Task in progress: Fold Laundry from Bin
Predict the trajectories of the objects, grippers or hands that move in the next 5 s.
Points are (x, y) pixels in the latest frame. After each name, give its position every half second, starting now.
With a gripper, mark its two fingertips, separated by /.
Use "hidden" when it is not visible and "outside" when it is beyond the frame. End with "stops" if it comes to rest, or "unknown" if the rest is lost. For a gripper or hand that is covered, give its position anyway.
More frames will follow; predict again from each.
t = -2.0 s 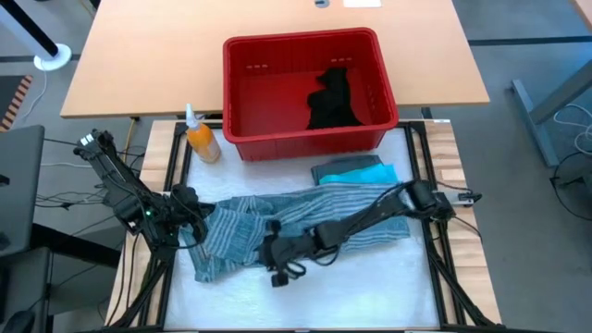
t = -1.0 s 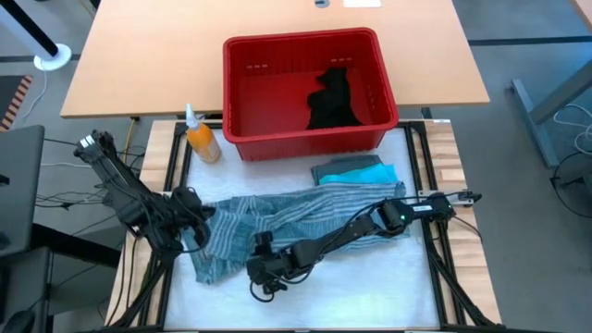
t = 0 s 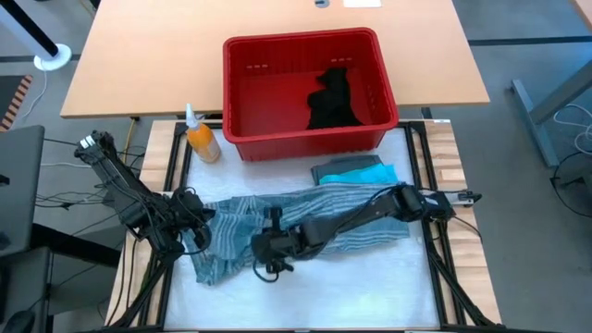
robot's left gripper: (217, 213)/(217, 213) (216, 220)/(216, 220) (215, 219)/(215, 219) (216, 231)/(216, 231) (215, 229)/(215, 229) (205, 220)/(205, 220) (196, 217)/(198, 220) (199, 218)/(203, 229) (229, 251)/(229, 263) (229, 270)/(228, 282) (223, 277)/(222, 289)
robot's right gripper: (259, 236)/(259, 236) (271, 200)/(271, 200) (283, 234)/(283, 234) (285, 236)/(285, 235) (293, 240)/(293, 237) (306, 231)/(306, 221) (316, 225)/(318, 215) (321, 213)/(325, 204) (342, 220)/(347, 211) stops

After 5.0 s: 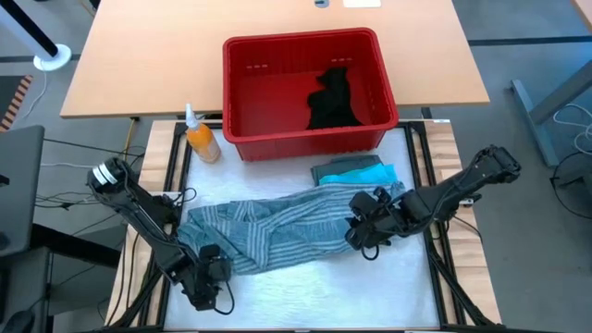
robot's left gripper: (223, 277)/(222, 289) (226, 273)/(225, 285) (265, 247)/(265, 258) (278, 214)/(280, 223) (276, 210)/(279, 219) (272, 212)/(275, 220) (273, 215)/(276, 224) (273, 222)/(275, 231) stops
robot's right gripper: (346, 219)/(351, 211) (344, 212)/(350, 205) (347, 208)/(353, 201) (354, 193)/(359, 186) (372, 198)/(381, 184) (377, 201)/(383, 189) (384, 195)/(386, 191) (388, 188)/(400, 178) (387, 189)/(405, 180) (383, 190)/(400, 185) (384, 193)/(396, 189)

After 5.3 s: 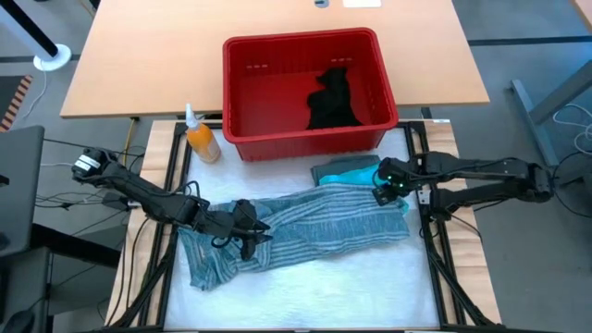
robot's left gripper: (270, 229)/(272, 238) (267, 238)/(268, 247) (267, 234)/(269, 242) (266, 234)/(269, 243) (268, 231)/(270, 240) (268, 229)/(270, 238) (267, 228)/(269, 238) (266, 224)/(269, 233) (270, 218)/(274, 226) stops
robot's right gripper: (383, 196)/(390, 192) (381, 190)/(382, 189) (371, 189)/(371, 189) (383, 200)/(384, 199) (387, 206)/(394, 202) (394, 198)/(406, 194) (390, 217)/(403, 215) (392, 256)/(404, 252) (391, 257)/(402, 252) (390, 261)/(400, 256) (388, 241)/(398, 235)

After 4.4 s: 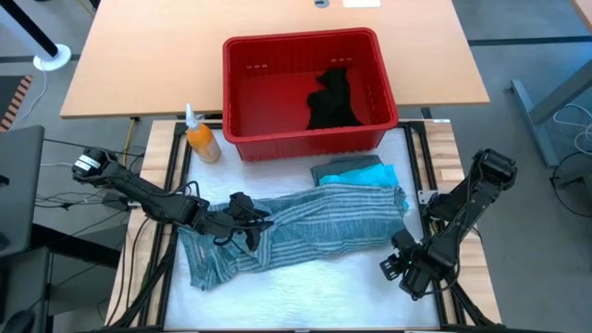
robot's left gripper: (270, 214)/(274, 222) (270, 215)/(274, 222) (270, 216)/(274, 223) (280, 218)/(283, 227) (333, 244)/(335, 256) (360, 219)/(367, 238) (372, 211)/(381, 228) (375, 209)/(380, 217) (376, 213)/(376, 213) (371, 205)/(371, 205) (364, 200)/(364, 200)
robot's right gripper: (391, 260)/(402, 254) (389, 246)/(399, 240) (389, 237)/(399, 231) (389, 224)/(399, 217) (385, 215)/(395, 208) (385, 214)/(395, 208) (381, 215)/(391, 209) (378, 217)/(388, 211) (382, 213)/(391, 209) (390, 224)/(398, 220) (380, 216)/(389, 214)

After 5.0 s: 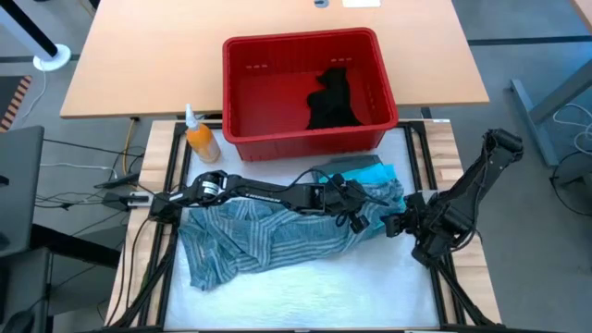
robot's left gripper: (364, 200)/(364, 200) (363, 202)/(363, 202) (365, 209)/(365, 209) (370, 216)/(370, 216) (372, 214)/(372, 214) (371, 215)/(371, 215) (368, 213)/(368, 214) (356, 203)/(360, 215) (333, 207)/(336, 221) (291, 219)/(295, 227) (302, 219)/(303, 221)
robot's right gripper: (380, 216)/(389, 214) (380, 217)/(391, 215) (383, 201)/(391, 204) (391, 198)/(401, 201) (389, 203)/(400, 205) (386, 201)/(399, 203) (380, 204)/(385, 204) (383, 199)/(384, 199) (380, 200)/(381, 200) (367, 199)/(367, 199) (348, 174)/(348, 174)

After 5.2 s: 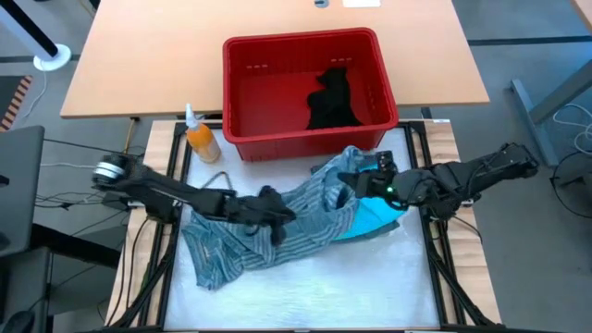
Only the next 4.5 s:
blue striped garment: (277, 223) (253, 230) (240, 234) (240, 237) (240, 238) (240, 239) (241, 239) (251, 238) (264, 237) (275, 235)
robot's left gripper: (295, 216)/(295, 217) (241, 205)/(241, 206) (218, 198)/(218, 200) (216, 204)/(215, 205) (219, 215)/(218, 216) (232, 253)/(231, 257) (233, 251)/(232, 262) (231, 262)/(231, 272) (240, 269)/(239, 280) (266, 237)/(268, 246)
robot's right gripper: (339, 174)/(339, 174) (283, 184)/(283, 184) (220, 205)/(220, 205) (207, 231)/(212, 228) (232, 223)/(242, 215) (287, 222)/(300, 213) (286, 227)/(299, 220) (281, 235)/(293, 228) (293, 232)/(293, 232) (316, 218)/(316, 218)

